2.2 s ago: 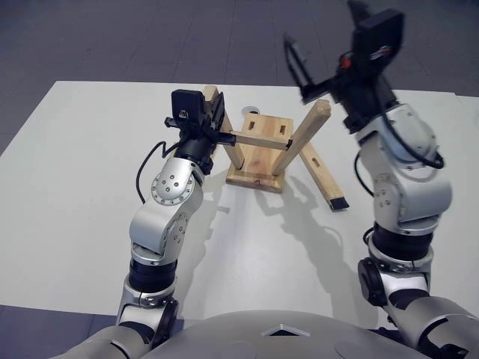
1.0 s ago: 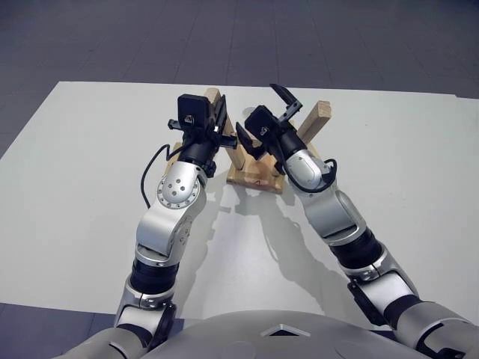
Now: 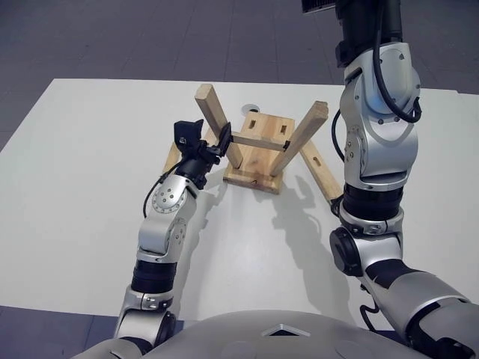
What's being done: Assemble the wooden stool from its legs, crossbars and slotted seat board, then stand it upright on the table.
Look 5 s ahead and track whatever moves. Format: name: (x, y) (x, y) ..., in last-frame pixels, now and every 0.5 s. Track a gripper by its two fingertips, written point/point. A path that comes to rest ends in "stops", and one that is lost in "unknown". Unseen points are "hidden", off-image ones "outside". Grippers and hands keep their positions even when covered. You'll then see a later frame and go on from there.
partly assembled wooden stool: (260, 141) (260, 141) (257, 140) (257, 140) (257, 140) (256, 139) (257, 139) (256, 139) (263, 139) (275, 139) (280, 140)
left gripper: (202, 120)/(229, 123) (87, 2)/(172, 3) (151, 13)/(220, 21) (174, 12)/(235, 27) (182, 6)/(239, 29) (75, 18)/(143, 12) (70, 69)/(130, 57) (128, 96)/(182, 99) (139, 99)/(193, 102) (134, 111)/(186, 110) (122, 115)/(172, 108)
right gripper: (303, 0)/(389, 0) (307, 0)/(394, 0) (308, 0)/(399, 0) (307, 0)/(399, 0) (304, 0)/(397, 0) (273, 25)/(348, 9) (282, 67)/(328, 36) (382, 85)/(425, 75) (322, 129)/(373, 116) (363, 118)/(418, 124) (334, 117)/(384, 107)

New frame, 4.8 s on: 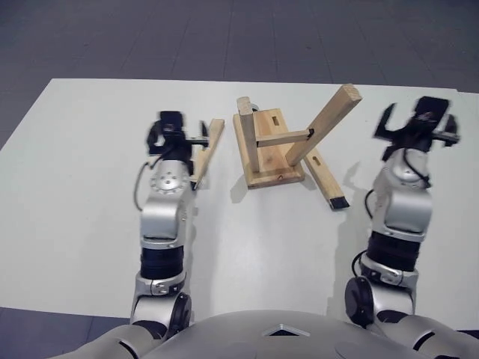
partly assembled wooden stool: (280, 140) (280, 140) (268, 144) (257, 148) (255, 146) (262, 143) (265, 141) (264, 139) (260, 136) (257, 135) (257, 134)
short wooden crossbar: hidden (171, 162) (164, 164) (158, 165) (151, 167) stops
slotted wooden leg: (204, 155) (204, 155) (189, 157) (175, 159) (164, 162) stops
left gripper: (156, 122)/(202, 121) (55, 102)/(111, 81) (64, 105)/(119, 86) (74, 109)/(127, 91) (82, 108)/(135, 93) (39, 107)/(95, 88) (34, 106)/(89, 84) (53, 108)/(106, 88) (57, 116)/(109, 96) (55, 124)/(106, 104) (56, 126)/(106, 106)
right gripper: (394, 103)/(451, 115) (215, 144)/(249, 91) (231, 154)/(261, 114) (247, 164)/(273, 137) (275, 155)/(289, 135) (246, 94)/(269, 61) (199, 130)/(228, 99) (187, 195)/(208, 168) (195, 223)/(210, 189) (248, 201)/(264, 168) (280, 135)/(312, 113)

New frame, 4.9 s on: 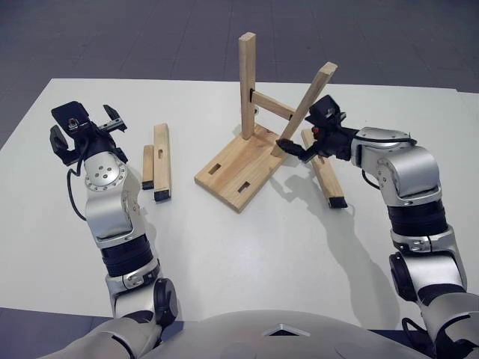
partly assembled wooden stool: (257, 135) (254, 132) (250, 129) (248, 128) stops
short wooden crossbar: (148, 168) (148, 168) (148, 168) (148, 168) (148, 168) (148, 168) (152, 165) (148, 165) (136, 167) stops
left gripper: (54, 126)/(104, 105) (64, 126)/(114, 108) (74, 126)/(123, 110) (77, 125)/(127, 109) (57, 118)/(110, 103) (71, 136)/(122, 129) (104, 153)/(149, 157) (121, 161)/(155, 168) (122, 154)/(142, 156) (115, 126)/(132, 125) (112, 111)/(127, 107)
right gripper: (277, 141)/(306, 118) (294, 110)/(336, 91) (309, 82)/(363, 67) (317, 79)/(373, 66) (321, 104)/(373, 92) (309, 110)/(357, 97) (295, 108)/(341, 98) (292, 109)/(335, 103) (293, 99)/(334, 96) (292, 78)/(328, 83) (283, 64)/(315, 72)

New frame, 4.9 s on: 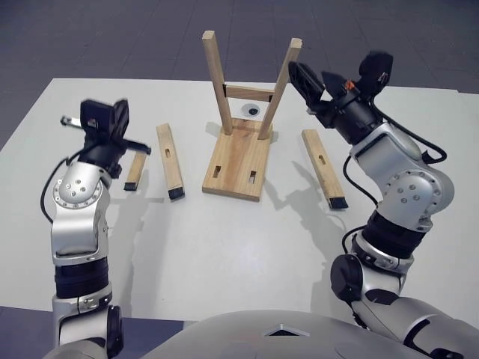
short wooden crossbar: (137, 168) (138, 168) (150, 165) (156, 168) (152, 170) (146, 171) (129, 162) (162, 49) (205, 27) (217, 32) (221, 37)
left gripper: (109, 103)/(124, 99) (124, 140)/(137, 137) (129, 166)/(150, 167) (130, 165)/(164, 166) (130, 168)/(159, 171) (135, 172)/(153, 175) (119, 167)/(133, 169) (146, 53)/(169, 61) (191, 27)/(213, 40) (204, 33)/(224, 46) (207, 39)/(228, 53)
right gripper: (291, 62)/(323, 72) (249, 73)/(285, 71) (249, 87)/(285, 85) (248, 89)/(284, 87) (248, 90)/(284, 89) (251, 80)/(287, 83) (262, 68)/(296, 75) (221, 13)/(248, 15) (210, 0)/(233, 0) (216, 0)/(235, 0) (223, 0)/(239, 0)

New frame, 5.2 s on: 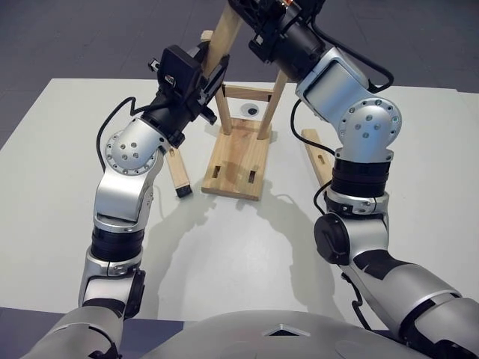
short wooden crossbar: (223, 39) (281, 26) (348, 77) (363, 125) (348, 136) (345, 134) (343, 133) (341, 133) (334, 137) (327, 140) (332, 140)
left gripper: (209, 41)/(229, 55) (179, 60)/(217, 79) (118, 84)/(166, 87) (88, 91)/(137, 84) (91, 86)/(140, 79) (96, 81)/(148, 75) (103, 79)/(156, 75) (108, 79)/(161, 76) (107, 77)/(161, 74) (104, 76)/(159, 72) (98, 66)/(155, 61)
right gripper: (226, 0)/(241, 0) (288, 0)/(304, 0) (359, 49)/(375, 51) (376, 96)/(391, 99) (364, 111)/(377, 116) (361, 109)/(373, 114) (358, 109)/(370, 114) (353, 109)/(366, 112) (341, 111)/(356, 114) (329, 117)/(342, 118) (323, 140)/(336, 140)

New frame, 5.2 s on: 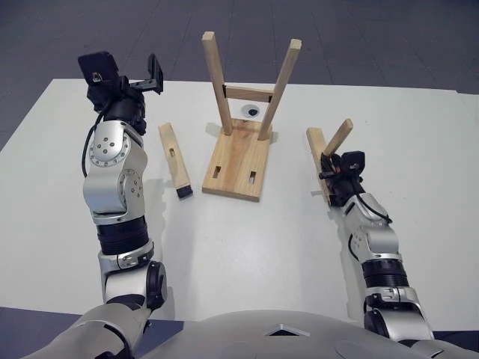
short wooden crossbar: (337, 140) (337, 140) (337, 139) (337, 139) (347, 140) (341, 138) (341, 139) (347, 142) (335, 141) (346, 135) (325, 135)
slotted wooden leg: (323, 166) (325, 166) (327, 165) (328, 165) (326, 165) (326, 165) (326, 165) (334, 165) (329, 165) (330, 159) (312, 155)
left gripper: (94, 60)/(153, 54) (97, 59)/(155, 54) (100, 58)/(157, 53) (103, 60)/(159, 55) (105, 62)/(161, 59) (106, 64)/(162, 60) (109, 66)/(165, 62) (109, 68)/(163, 64) (91, 87)/(147, 78) (101, 91)/(154, 83) (103, 114)/(154, 104)
right gripper: (323, 155)/(337, 154) (322, 113)/(355, 113) (322, 71)/(373, 72) (341, 7)/(404, 12) (302, 102)/(352, 99) (316, 29)/(370, 28) (324, 79)/(375, 78) (329, 64)/(382, 65) (335, 158)/(378, 156) (325, 174)/(356, 171) (318, 182)/(337, 174)

